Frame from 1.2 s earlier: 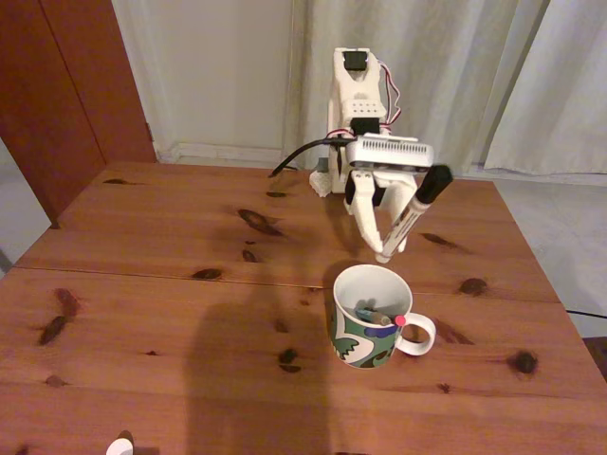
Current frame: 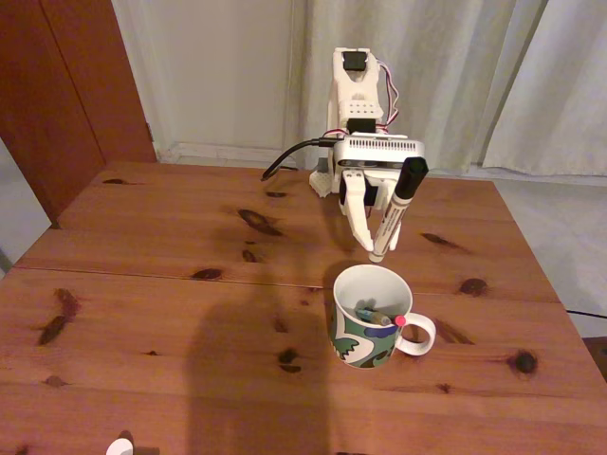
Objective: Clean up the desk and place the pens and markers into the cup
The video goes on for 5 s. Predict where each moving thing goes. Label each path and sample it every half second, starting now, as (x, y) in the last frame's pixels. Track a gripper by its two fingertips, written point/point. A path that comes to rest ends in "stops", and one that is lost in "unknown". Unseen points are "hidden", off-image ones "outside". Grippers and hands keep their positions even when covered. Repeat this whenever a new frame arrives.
white marker with black cap: (397, 208) (393, 208) (389, 208) (386, 224) (378, 283) (374, 316) stops
gripper: (383, 254)/(384, 249) (377, 254)/(378, 249) (376, 254)/(377, 249) (376, 254)/(377, 249) (376, 254)/(377, 246) (374, 249)/(374, 249) (368, 184)/(368, 183) (343, 214)/(343, 214) (337, 230)/(337, 230) (336, 225)/(336, 225) (336, 225)/(336, 225)

